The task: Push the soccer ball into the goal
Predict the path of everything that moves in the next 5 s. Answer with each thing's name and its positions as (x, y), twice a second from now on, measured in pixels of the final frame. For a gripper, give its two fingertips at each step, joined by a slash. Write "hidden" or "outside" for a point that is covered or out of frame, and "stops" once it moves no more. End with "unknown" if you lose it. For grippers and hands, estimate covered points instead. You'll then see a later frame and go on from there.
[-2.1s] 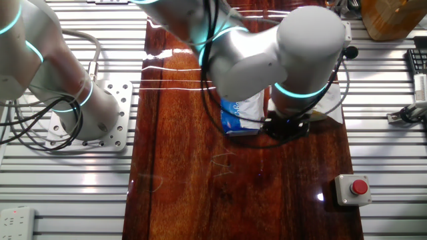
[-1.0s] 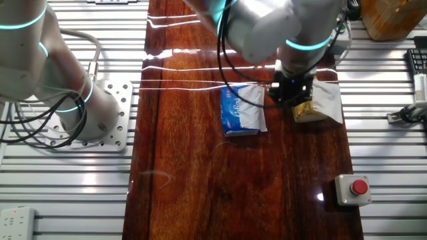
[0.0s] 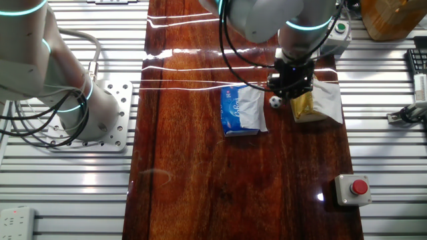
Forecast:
small black and white soccer ball: (276, 102) (276, 105) hidden hidden hidden hidden hidden (286, 73) (289, 73) stops
gripper: (286, 104)/(286, 104) (284, 112)/(284, 112) (279, 117)/(279, 117) (276, 107)/(276, 107) (275, 101)/(275, 101) (274, 92)/(274, 92) (277, 84)/(277, 84) (280, 79)/(280, 79) stops

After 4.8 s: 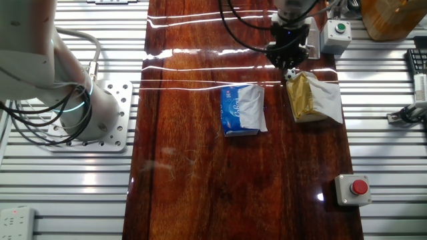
gripper: (283, 76)/(283, 76) (285, 82)/(285, 82) (292, 81)/(292, 81) (291, 79)/(291, 79) (291, 74)/(291, 74) (292, 70)/(292, 70) (295, 66)/(295, 66) (297, 67)/(297, 67) (300, 62)/(300, 62) (297, 63)/(297, 63) (292, 62)/(292, 62)

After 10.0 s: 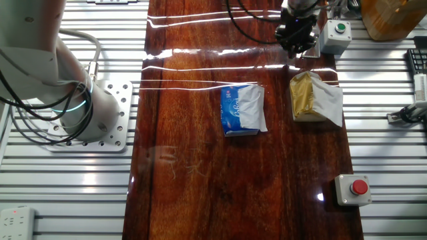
gripper: (291, 60)/(291, 60) (286, 63)/(286, 63) (279, 57)/(279, 57) (277, 52)/(277, 52) (277, 52)/(277, 52) (276, 52)/(276, 52) (275, 53)/(275, 53) (275, 53)/(275, 53) (275, 53)/(275, 53) (275, 53)/(275, 53) (273, 49)/(273, 49)

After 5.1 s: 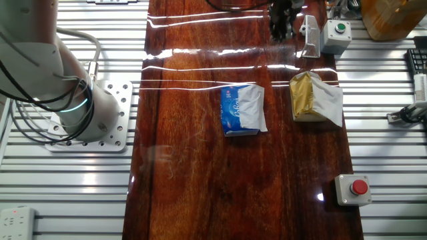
gripper: (273, 47)/(273, 47) (273, 34)/(273, 34) (275, 21)/(275, 21) (274, 12)/(274, 12) (274, 8)/(274, 8) (271, 9)/(271, 9) (271, 9)/(271, 9) (279, 13)/(279, 13) (284, 18)/(284, 18) (287, 23)/(287, 23) (293, 25)/(293, 25)

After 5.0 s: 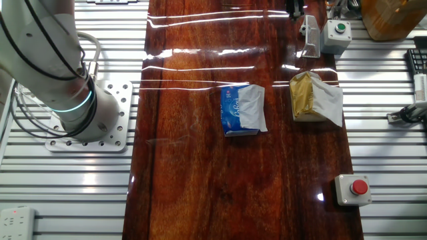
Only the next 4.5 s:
gripper: (293, 25)/(293, 25) (298, 27)/(298, 27) (298, 30)/(298, 30) (300, 30)/(300, 30) (299, 29)/(299, 29) (293, 28)/(293, 28) (287, 29)/(287, 29) (281, 22)/(281, 22) (283, 32)/(283, 32) (282, 45)/(282, 45)

